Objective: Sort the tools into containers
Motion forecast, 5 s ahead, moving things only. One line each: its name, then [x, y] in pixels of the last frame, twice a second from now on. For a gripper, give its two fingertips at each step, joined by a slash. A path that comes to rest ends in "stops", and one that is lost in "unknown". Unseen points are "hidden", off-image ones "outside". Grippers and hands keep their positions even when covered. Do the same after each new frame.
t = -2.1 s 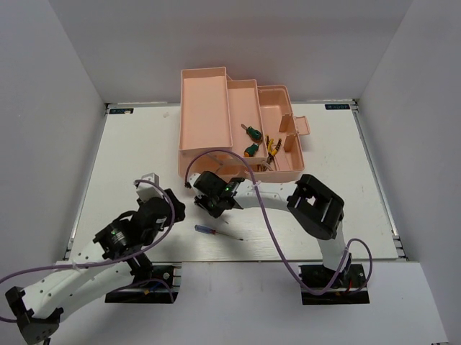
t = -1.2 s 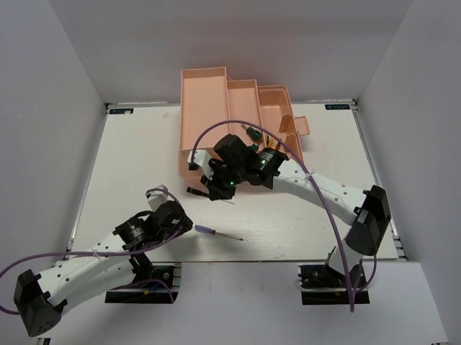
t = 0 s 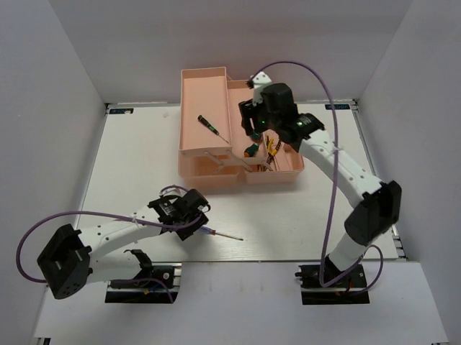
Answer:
blue-handled screwdriver: [216, 232] [216, 232] [217, 236] [227, 209] [228, 135] [208, 101] [206, 106] [200, 103] [195, 100] stops
robot's left gripper: [192, 232]/[205, 222] [199, 231]/[209, 223] [205, 226]/[207, 225] [225, 195]/[227, 194] [222, 115]/[225, 114] [198, 66]/[201, 66] [194, 87]/[212, 84] [147, 145]/[167, 135] [158, 210]/[174, 197] [176, 216]/[182, 210] [188, 217]/[198, 211]
robot's right gripper: [242, 123]/[258, 116] [267, 149]/[282, 144] [274, 161]/[288, 158] [278, 164]/[278, 164] [272, 176]/[272, 176] [268, 189]/[269, 186] [256, 198]/[259, 192] [229, 187]/[228, 170] [211, 190]/[209, 174] [205, 182]/[205, 177] [206, 179]/[206, 179]

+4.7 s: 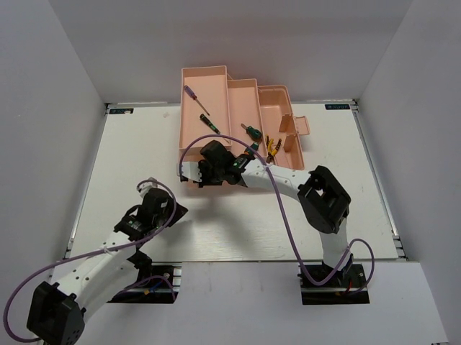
thin black-green screwdriver: [213, 127] [215, 124] [224, 119] [230, 116] [236, 114] [240, 115] [245, 116] [253, 118] hidden hidden [272, 127]
blue-handled screwdriver: [195, 99] [195, 98] [199, 98] [205, 95] [211, 92] [219, 90] [226, 89] [229, 94] [229, 97] [231, 97] [238, 97]
pink cantilever toolbox: [238, 129] [238, 129] [241, 129] [242, 128] [242, 127] [242, 126] [243, 126] [245, 128] [245, 128] [246, 128] [253, 127]
stubby green screwdriver: [252, 132] [254, 130] [259, 128] [262, 127] [266, 127] [268, 128] [269, 129] hidden hidden hidden hidden
stubby green-orange screwdriver: [252, 149] [254, 147] hidden hidden hidden hidden hidden hidden hidden [280, 153] hidden
robot's left gripper: [182, 212]/[186, 209] [195, 213]/[199, 211] [192, 205]/[192, 205] [190, 196]/[190, 196] [192, 171]/[192, 171] [192, 161]/[192, 160] [196, 153]/[197, 149] [199, 147]/[200, 143] [199, 147]/[200, 143] [199, 143]/[200, 139] [199, 120]/[201, 116]
robot's right gripper: [205, 178]/[205, 178] [208, 176]/[208, 176] [210, 172]/[210, 172] [211, 170]/[211, 170] [209, 166]/[209, 165] [212, 170]/[212, 168] [209, 177]/[212, 168] [219, 182]/[221, 171] [218, 178]/[222, 163] [219, 137]/[220, 133] [323, 116]/[323, 116]

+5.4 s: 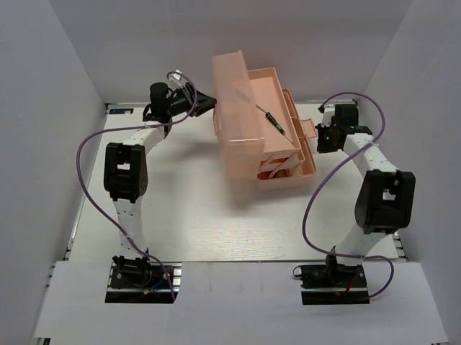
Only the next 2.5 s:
thin black-green screwdriver: [275, 124] [281, 129] [279, 138] [276, 139] [271, 137] [269, 137]
blue-handled screwdriver: [245, 97] [258, 106] [256, 111] stops
pink cantilever toolbox: [262, 125] [268, 126] [270, 137] [268, 137] stops
robot's left gripper: [216, 106]/[218, 102] [231, 102]/[234, 98] [228, 100]/[232, 97] [197, 138]/[209, 137] [193, 153]/[207, 151] [182, 152]/[201, 153]
robot's right gripper: [318, 150]/[318, 150] [307, 156]/[307, 156] [301, 158]/[301, 158] [299, 173]/[299, 173] [294, 175]/[294, 175] [306, 171]/[326, 168]

